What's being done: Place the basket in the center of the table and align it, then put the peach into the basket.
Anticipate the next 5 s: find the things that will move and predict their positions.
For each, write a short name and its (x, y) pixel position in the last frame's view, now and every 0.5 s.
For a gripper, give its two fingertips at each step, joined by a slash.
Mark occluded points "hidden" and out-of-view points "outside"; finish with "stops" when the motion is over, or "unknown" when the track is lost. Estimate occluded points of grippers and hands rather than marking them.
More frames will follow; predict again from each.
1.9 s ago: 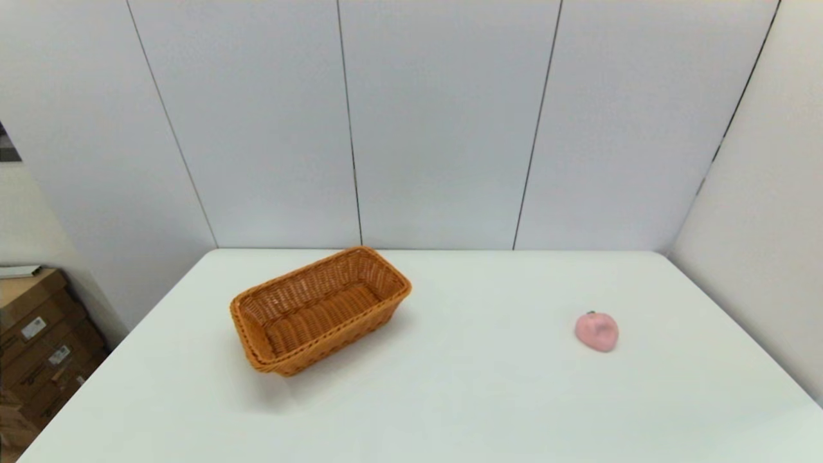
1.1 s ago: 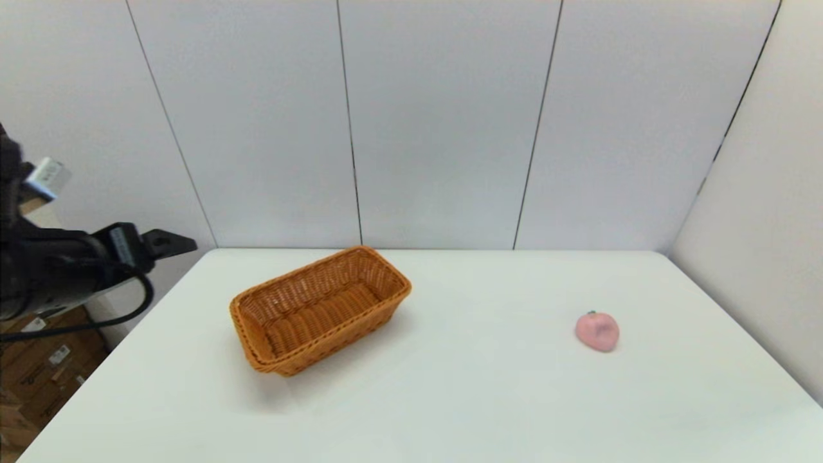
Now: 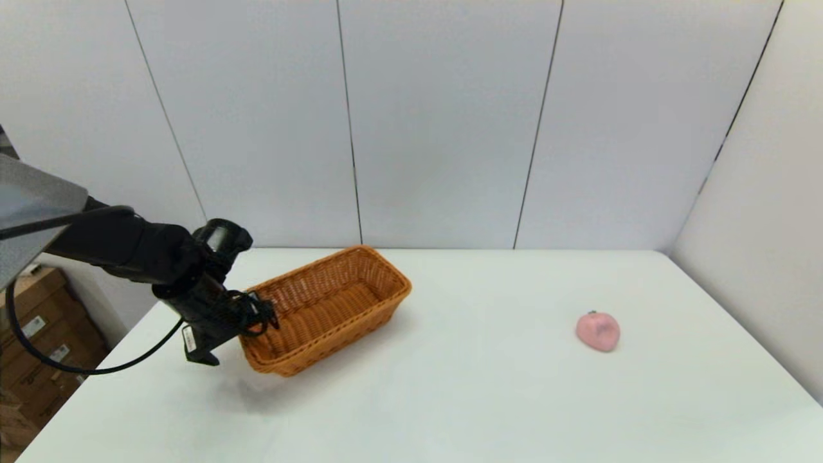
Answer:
brown wicker basket: (321, 310) (322, 311) (326, 314) (339, 298) (375, 304) (406, 314) (419, 334) (432, 354) (441, 369) stops
robot's left gripper: (216, 359)/(272, 327) (235, 369)/(270, 348) (251, 353)/(264, 345) (270, 330)/(276, 325) (278, 325)/(284, 319) (326, 343)/(333, 339) (340, 369)/(347, 367) (349, 370)/(356, 368) (341, 373)/(366, 365) (301, 341)/(343, 323) (207, 322)/(259, 295)

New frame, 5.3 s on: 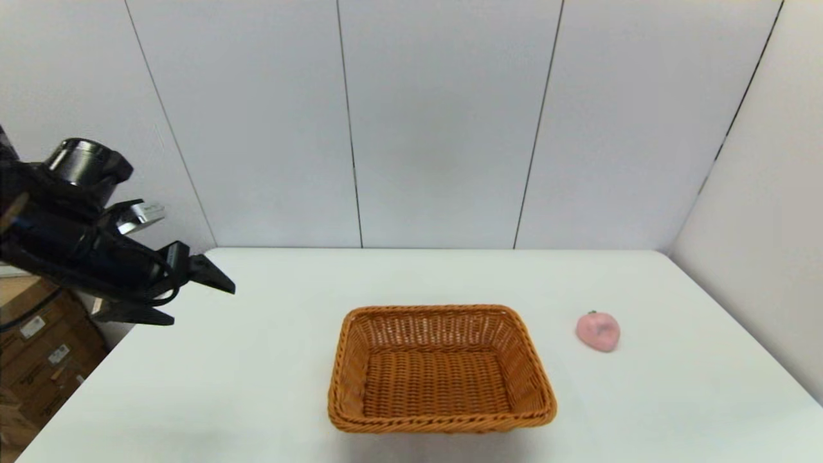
robot's left gripper: (168, 319)/(229, 289) (70, 387)/(151, 360) outside outside outside outside outside outside outside stops
robot's right gripper: outside outside outside outside outside (757, 462)/outside outside (816, 247)/outside (660, 243)/(736, 256) (564, 276)/(625, 293) (592, 291)/(649, 312)

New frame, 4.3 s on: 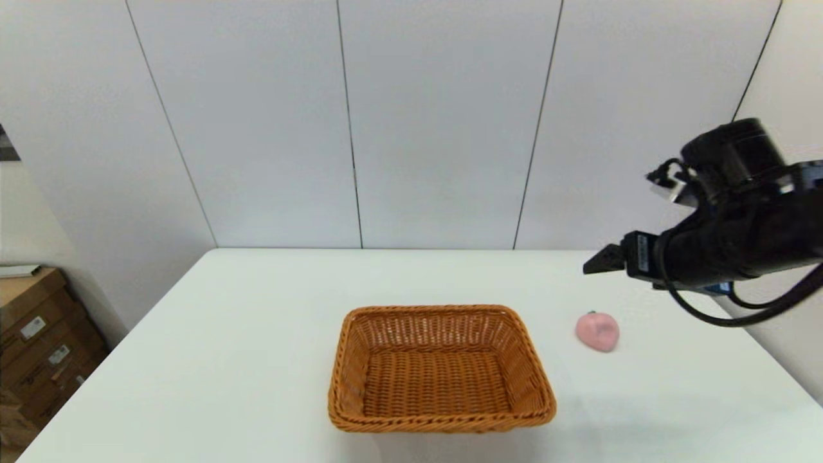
pink peach: (597, 331) (597, 331) (597, 331) (597, 331) (595, 319) (593, 305) (570, 293) (519, 313) (459, 351) (455, 366) (453, 379)
robot's right gripper: (591, 267)/(658, 283) (577, 281)/(635, 300) (590, 310)/(647, 330) (576, 322)/(621, 336) (590, 325)/(592, 326) (594, 303)/(597, 304) (593, 282)/(596, 282) (509, 314)/(511, 314) (453, 353)/(455, 353) (433, 365)/(466, 362) (470, 305)/(516, 313)

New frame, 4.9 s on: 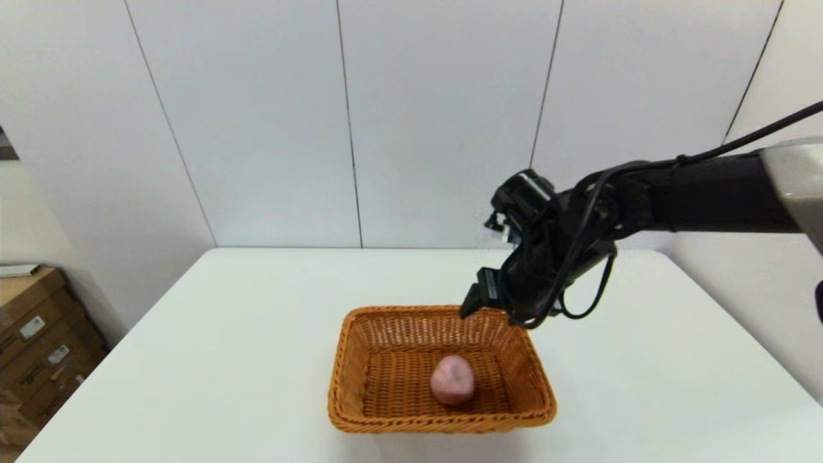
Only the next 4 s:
robot's right gripper: (459, 316)/(505, 322) (557, 263)/(607, 280) (626, 267)/(679, 292) (676, 283)/(734, 310) (783, 385)/outside outside outside outside outside

